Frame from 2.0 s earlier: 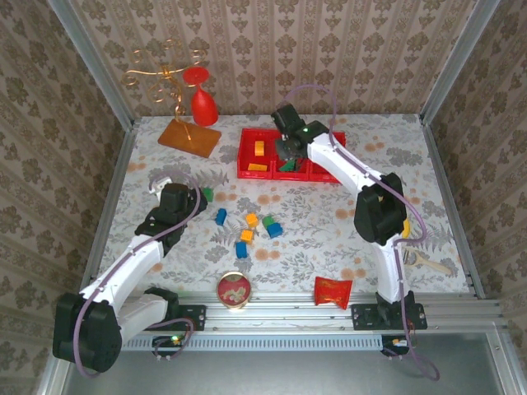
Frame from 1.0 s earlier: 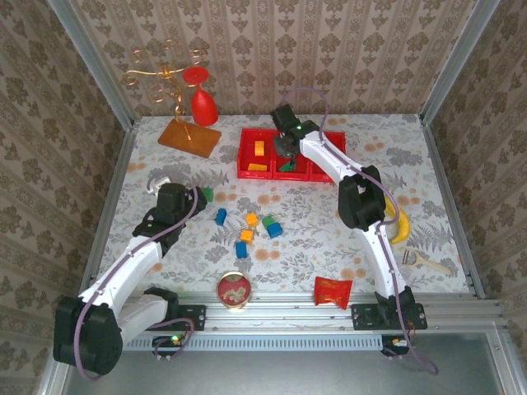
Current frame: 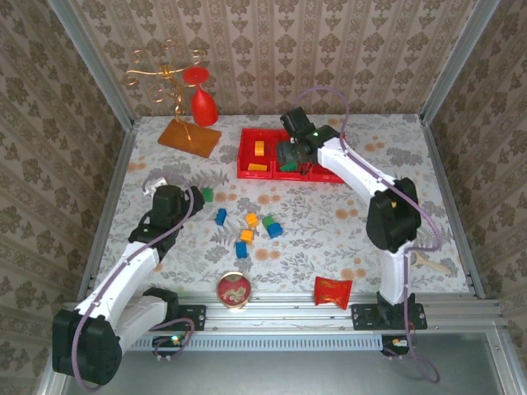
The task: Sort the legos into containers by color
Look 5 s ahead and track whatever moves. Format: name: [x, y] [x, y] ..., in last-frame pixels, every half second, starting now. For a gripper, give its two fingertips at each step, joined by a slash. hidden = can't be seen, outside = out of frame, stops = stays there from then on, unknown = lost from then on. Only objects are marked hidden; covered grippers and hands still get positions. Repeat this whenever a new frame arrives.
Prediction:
robot's right gripper: [284, 155]/[307, 152] [287, 193]/[317, 187] [280, 224]/[309, 215] [274, 234]/[301, 225] [271, 235]/[294, 226] [267, 237]/[287, 228] [269, 237]/[286, 229] [272, 234]/[285, 229] [275, 233]/[287, 229] [295, 223]/[307, 220] [314, 193]/[327, 192]

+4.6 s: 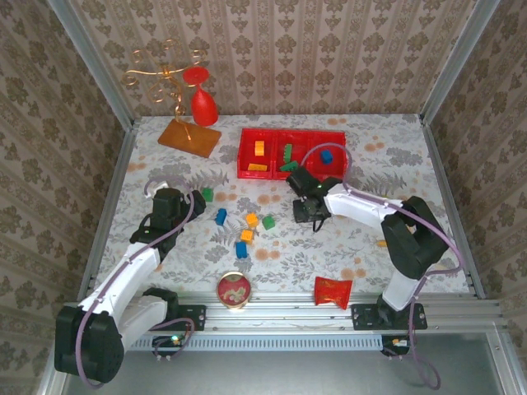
robot's right gripper: [302, 216]/[314, 214] [318, 175]/[330, 175] [323, 155]/[335, 156] [323, 158]/[334, 158] [323, 159]/[336, 159] [322, 158]/[338, 159] [325, 162]/[345, 163] [298, 193]/[325, 193] [275, 209]/[300, 207] [269, 210]/[293, 207] [266, 210]/[290, 207]

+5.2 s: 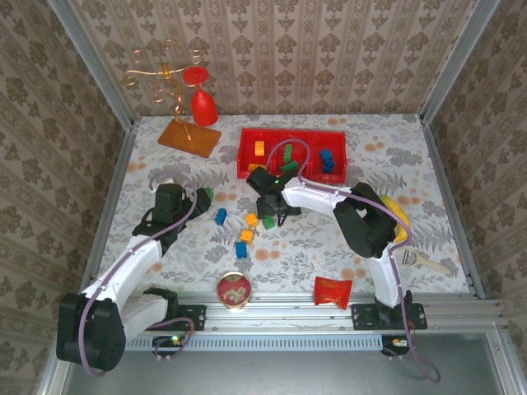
small green lego brick: [268, 222] [272, 230] hidden hidden hidden hidden hidden hidden hidden [295, 158] [295, 158]
robot's left gripper: [176, 209]/[201, 196] [176, 209]/[201, 196] [176, 209]/[201, 196] [176, 209]/[201, 196] [176, 209]/[201, 196] [177, 208]/[203, 196] [189, 198]/[216, 190] [208, 204]/[236, 201] [220, 207]/[248, 207] [230, 211]/[257, 213] [239, 213]/[265, 216]
robot's right gripper: [268, 213]/[291, 210] [268, 221]/[291, 217] [274, 233]/[295, 228] [277, 237]/[289, 235] [278, 232]/[287, 230] [286, 171]/[294, 170] [288, 151]/[297, 150] [291, 147]/[301, 145] [289, 142]/[304, 139] [298, 152]/[321, 150] [311, 179]/[340, 180]

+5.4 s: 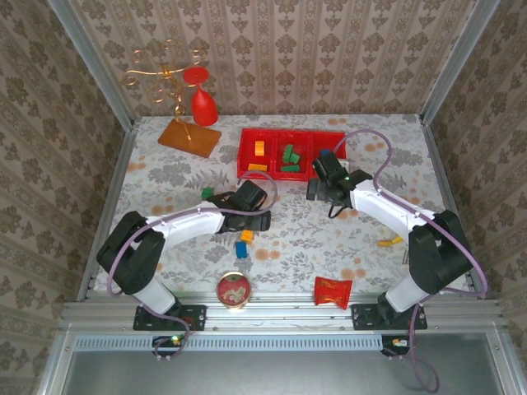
robot's left gripper: [240, 217]/[263, 220] [243, 220]/[261, 222] [252, 218]/[268, 220] [254, 219]/[262, 220] [250, 209]/[259, 211] [250, 161]/[259, 163] [250, 155]/[259, 156] [247, 154]/[260, 155] [239, 151]/[257, 153] [205, 169]/[235, 169] [189, 189]/[215, 185]

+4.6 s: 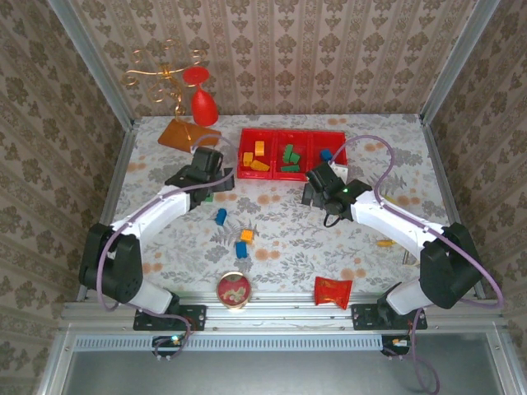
small green lego brick: [207, 194] [207, 194] hidden [207, 194] [207, 194] hidden hidden hidden [284, 161] stops
robot's left gripper: [196, 178]/[225, 175] [192, 191]/[215, 187] [198, 195]/[214, 193] [201, 193]/[214, 192] [205, 192]/[213, 192] [237, 173]/[246, 174] [273, 147]/[282, 149] [283, 145]/[292, 147] [280, 142]/[294, 146] [268, 135]/[295, 143] [223, 154]/[253, 157]
robot's right gripper: [312, 195]/[342, 200] [315, 196]/[345, 203] [316, 197]/[346, 203] [317, 196]/[347, 203] [319, 195]/[349, 202] [325, 195]/[356, 203] [331, 196]/[362, 205] [333, 196]/[363, 206] [333, 195]/[363, 206] [332, 195]/[363, 205] [301, 203]/[332, 208]

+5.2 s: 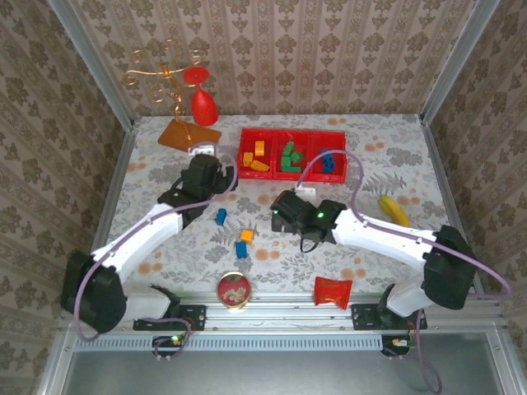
blue lego brick: [241, 249] [241, 249] hidden hidden hidden hidden hidden hidden hidden hidden [325, 155]
robot's left gripper: [199, 172]/[229, 170] [166, 200]/[196, 191] [156, 214]/[185, 203] [155, 219]/[183, 207] [155, 219]/[184, 208] [157, 220]/[185, 208] [158, 220]/[186, 208] [159, 218]/[187, 206] [161, 218]/[189, 206] [166, 217]/[193, 205] [172, 217]/[199, 206]
robot's right gripper: [281, 219]/[312, 221] [250, 242]/[280, 239] [242, 248]/[268, 244] [237, 253]/[256, 248] [235, 253]/[251, 248] [240, 252]/[251, 249] [243, 252]/[252, 249] [262, 244]/[272, 241] [299, 215]/[309, 214] [333, 176]/[343, 177] [326, 148]/[336, 149]

